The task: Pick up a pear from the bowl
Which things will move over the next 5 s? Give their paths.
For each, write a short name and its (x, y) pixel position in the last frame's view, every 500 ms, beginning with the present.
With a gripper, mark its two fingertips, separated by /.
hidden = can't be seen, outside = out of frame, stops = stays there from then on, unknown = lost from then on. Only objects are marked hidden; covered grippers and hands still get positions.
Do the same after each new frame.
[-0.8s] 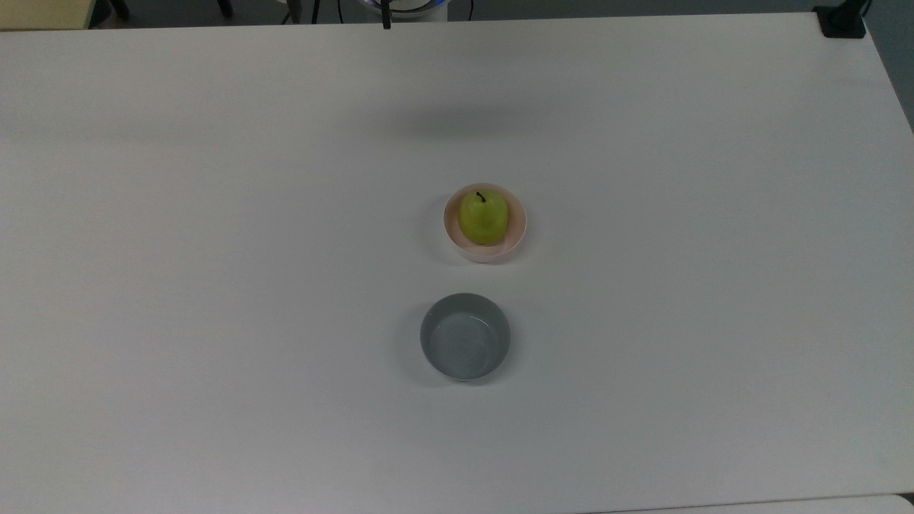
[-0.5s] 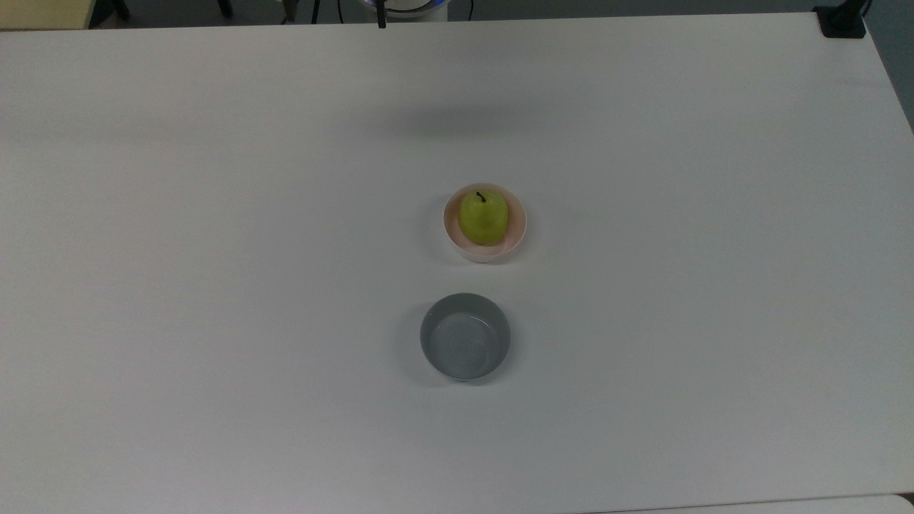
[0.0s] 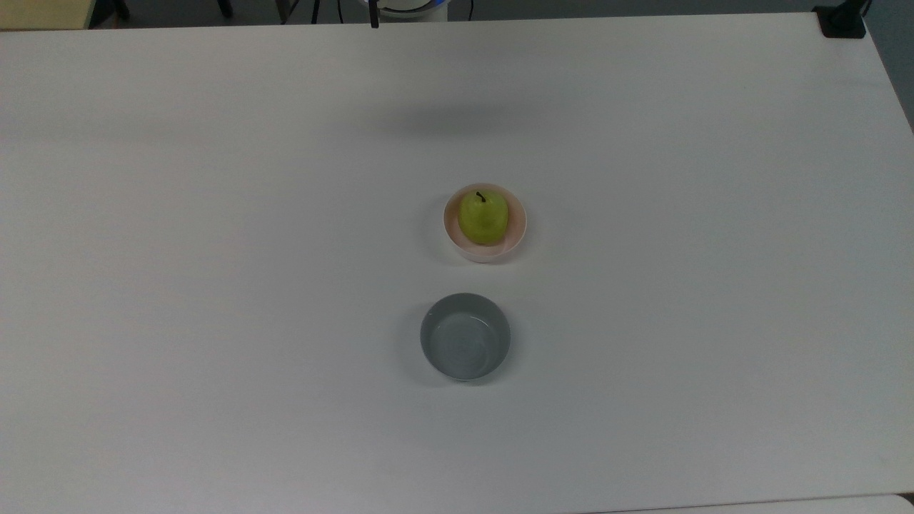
black two-finger robot gripper: (283, 21)/(374, 27) (319, 31)/(410, 33) (365, 49)/(454, 46) (407, 94)/(490, 85) (425, 143)/(502, 132) (433, 175)/(503, 163) (442, 194)/(508, 182) (448, 210)/(510, 197) (450, 216)/(508, 204) (456, 221)/(508, 208) (460, 221)/(507, 210)

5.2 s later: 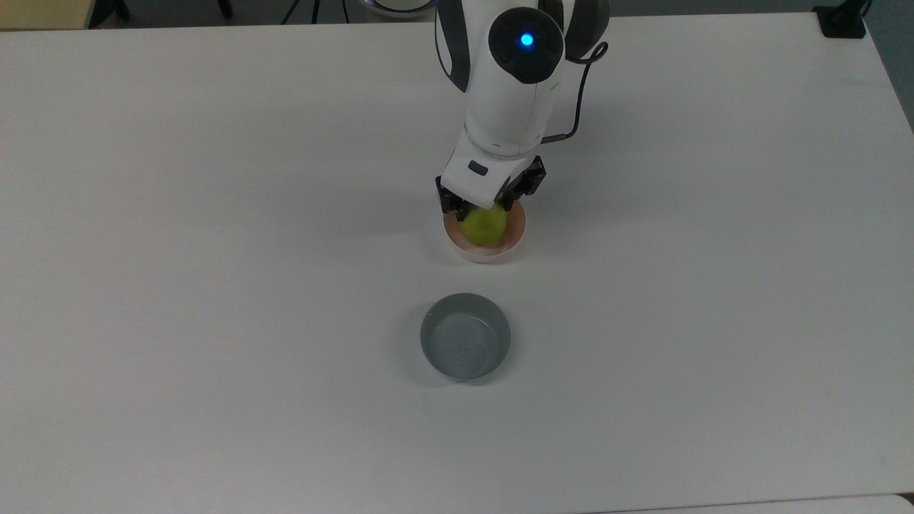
green pear: (484, 220) (483, 193) (461, 168) (373, 170) (327, 175) (325, 210) (330, 229) stops
black two-finger robot gripper: (460, 221)/(507, 210) (459, 193)/(510, 183) (436, 167)/(490, 159) (345, 167)/(402, 164) (297, 171)/(354, 172) (298, 207)/(351, 207) (303, 226)/(355, 226) (300, 228)/(358, 227) (290, 209)/(364, 209) (304, 127)/(386, 130) (321, 69)/(410, 73)

